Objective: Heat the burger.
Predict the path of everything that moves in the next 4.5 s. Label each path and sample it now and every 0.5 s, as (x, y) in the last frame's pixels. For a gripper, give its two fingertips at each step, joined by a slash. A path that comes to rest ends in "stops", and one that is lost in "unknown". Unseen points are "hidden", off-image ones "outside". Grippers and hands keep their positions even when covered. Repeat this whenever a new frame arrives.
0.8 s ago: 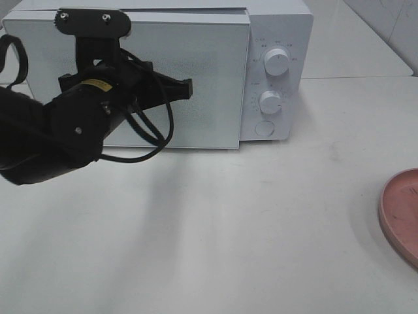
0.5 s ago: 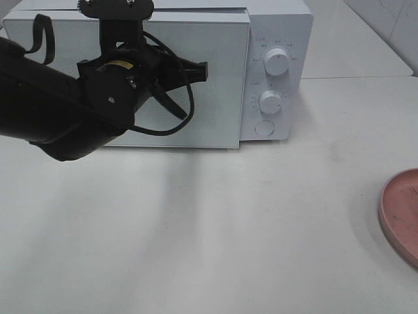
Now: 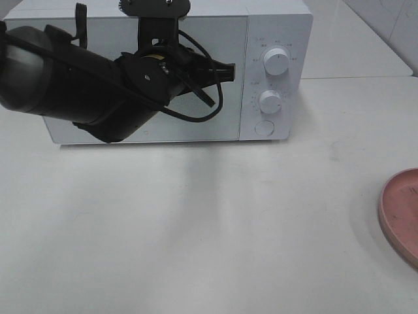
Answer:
black robot gripper: (233, 73)/(182, 74) (247, 77)/(197, 78) (280, 110)/(232, 108) (273, 120)/(229, 116) (185, 147)/(136, 133) (87, 150)/(25, 142) outside outside outside outside

